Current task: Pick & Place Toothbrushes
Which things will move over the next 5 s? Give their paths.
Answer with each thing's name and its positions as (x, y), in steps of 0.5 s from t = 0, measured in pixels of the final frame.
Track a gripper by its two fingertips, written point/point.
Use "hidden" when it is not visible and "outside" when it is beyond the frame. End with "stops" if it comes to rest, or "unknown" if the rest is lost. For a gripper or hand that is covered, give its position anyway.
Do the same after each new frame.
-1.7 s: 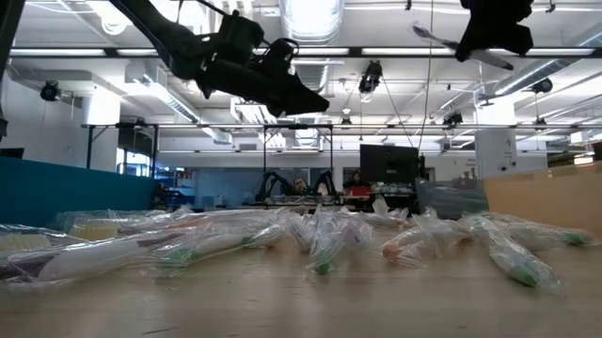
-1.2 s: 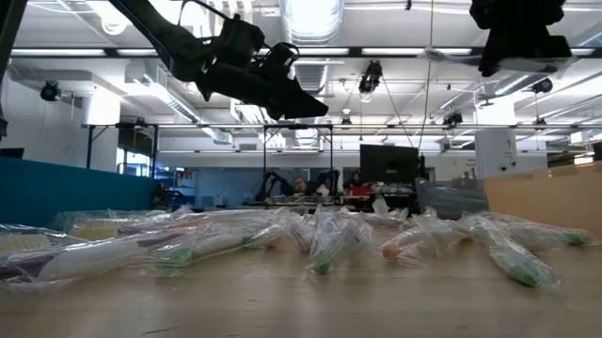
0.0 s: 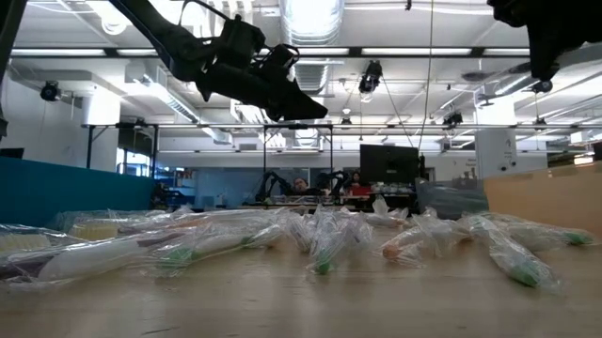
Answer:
wrapped purple and white toothbrush: (534, 69) (554, 98) (575, 127) (591, 150) hidden hidden hidden hidden hidden hidden hidden
robot's left gripper: (322, 114)/(324, 111) (322, 115)/(324, 113) (320, 114)/(324, 113) (321, 112)/(324, 111) (321, 112)/(324, 111) (321, 112)/(324, 111) (321, 112)/(324, 112) (321, 112)/(324, 112) (320, 115)/(324, 112) (319, 130)/(324, 124) (296, 154)/(306, 149)
robot's right gripper: (541, 79)/(544, 79) outside outside outside outside outside outside (572, 154)/(586, 160) (518, 124)/(523, 128) (485, 78)/(490, 84) (478, 49)/(484, 54)

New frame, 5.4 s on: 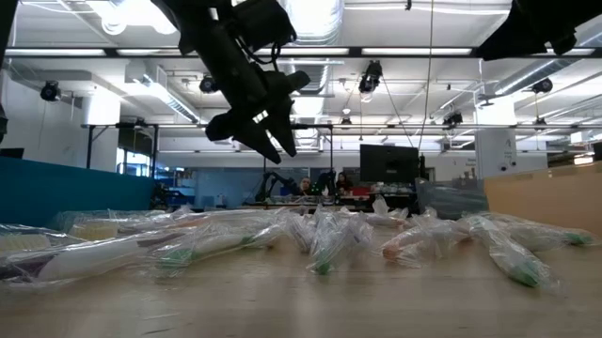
wrapped grey and white toothbrush: (256, 218) (256, 218) (256, 218) (256, 218) (267, 215) (277, 213) (296, 188) (336, 138) (374, 90) (389, 60) (387, 41)
robot's left gripper: (277, 160)/(292, 153) (271, 181)/(286, 175) (278, 207)/(293, 204) (270, 225)/(285, 225) (279, 223)/(290, 223) (307, 212)/(313, 211) (330, 173)/(335, 171) (371, 110)/(375, 105) (401, 60)/(399, 61) (399, 46)/(394, 56) (404, 44)/(397, 54)
robot's right gripper: (476, 55)/(483, 58) (472, 53)/(480, 58) (468, 63)/(477, 66) (470, 81)/(481, 85) (471, 81)/(479, 83) (472, 81)/(477, 82) (474, 84)/(477, 85) (469, 88)/(474, 91) (462, 79)/(468, 86) (456, 70)/(462, 80) (433, 22)/(433, 38)

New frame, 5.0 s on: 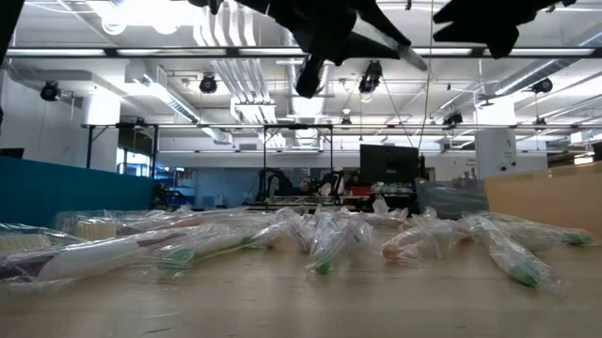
wrapped grey and white toothbrush: (387, 41) (414, 48) (419, 50) (424, 51) (427, 56) (429, 62) (431, 67) (441, 89) (449, 116) (451, 121) (455, 125)
robot's left gripper: (404, 44)/(397, 54) (423, 49)/(416, 59) (433, 44)/(425, 54) (432, 45)/(425, 55) (432, 46)/(425, 55) (432, 46)/(425, 56) (431, 46)/(426, 57) (425, 50)/(427, 56) (405, 86)/(409, 88) (397, 107)/(402, 107) (377, 88)/(381, 88)
robot's right gripper: (433, 22)/(433, 38) (424, 5)/(423, 28) (420, 8)/(420, 33) (401, 32)/(405, 54) (400, 40)/(402, 48) (401, 44)/(401, 44) (403, 48)/(403, 49) (414, 72)/(414, 72) (425, 108)/(425, 108) (429, 133)/(429, 133) (447, 124)/(448, 124)

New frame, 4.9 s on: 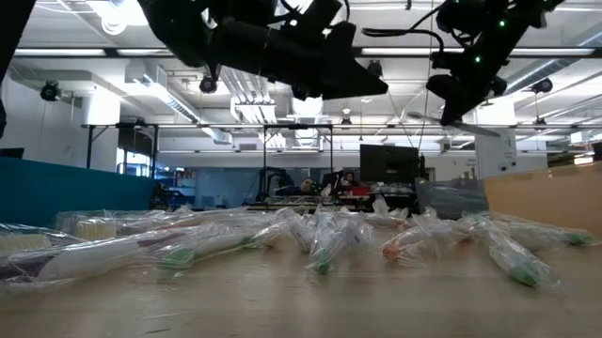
wrapped grey and white toothbrush: (452, 124) (457, 133) (457, 148) (465, 163) (469, 176) (472, 190) (472, 200) stops
robot's left gripper: (379, 88)/(383, 87) (346, 64)/(348, 61) (298, 45)/(299, 42) (292, 37)/(293, 34) (292, 39)/(293, 36) (292, 39)/(293, 36) (292, 40)/(293, 36) (292, 40)/(293, 36) (292, 40)/(293, 37) stops
robot's right gripper: (444, 125)/(444, 125) (441, 134)/(442, 133) (455, 153)/(456, 153) (463, 168)/(463, 168) (465, 182)/(466, 182) (466, 193)/(467, 193) (471, 203)/(472, 203) (467, 203)/(473, 201) (457, 193)/(466, 190) (455, 161)/(463, 159) (441, 121)/(445, 121)

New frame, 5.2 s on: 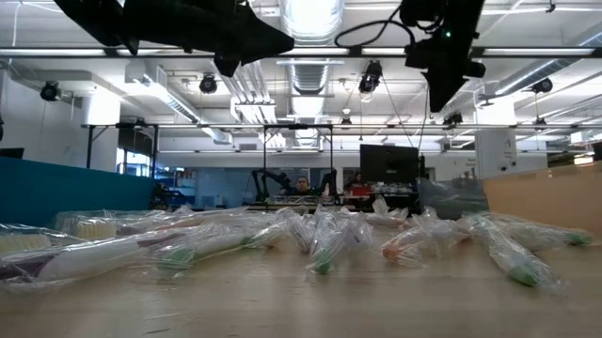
robot's left gripper: (291, 46)/(293, 42) (291, 47)/(292, 43) (289, 59)/(291, 56) (279, 78)/(279, 76) (218, 84)/(216, 85) (229, 82)/(227, 83) (215, 152)/(214, 152) (219, 160)/(204, 170) (232, 185)/(215, 190) (223, 204)/(207, 206) (218, 225)/(202, 224)
robot's right gripper: (433, 112)/(435, 112) (428, 99)/(428, 99) (425, 85)/(425, 85) (443, 115)/(443, 115) (459, 146)/(459, 146) (450, 146)/(450, 146) (447, 146)/(447, 146) stops

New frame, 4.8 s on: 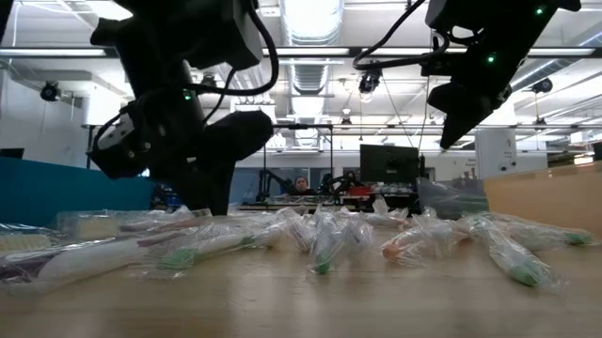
wrapped orange and white toothbrush: (154, 227) (158, 228) (156, 221) (180, 204) (216, 133) (229, 38) (200, 5) (159, 15) (122, 53) (61, 112) (26, 147)
robot's left gripper: (220, 219)/(204, 219) (218, 223)/(206, 222) (216, 221)/(211, 221) (235, 206)/(230, 206) (267, 160)/(261, 162) (280, 46)/(277, 50) outside (167, 9)/(169, 7) (115, 62)/(118, 62) (18, 124)/(22, 124) outside

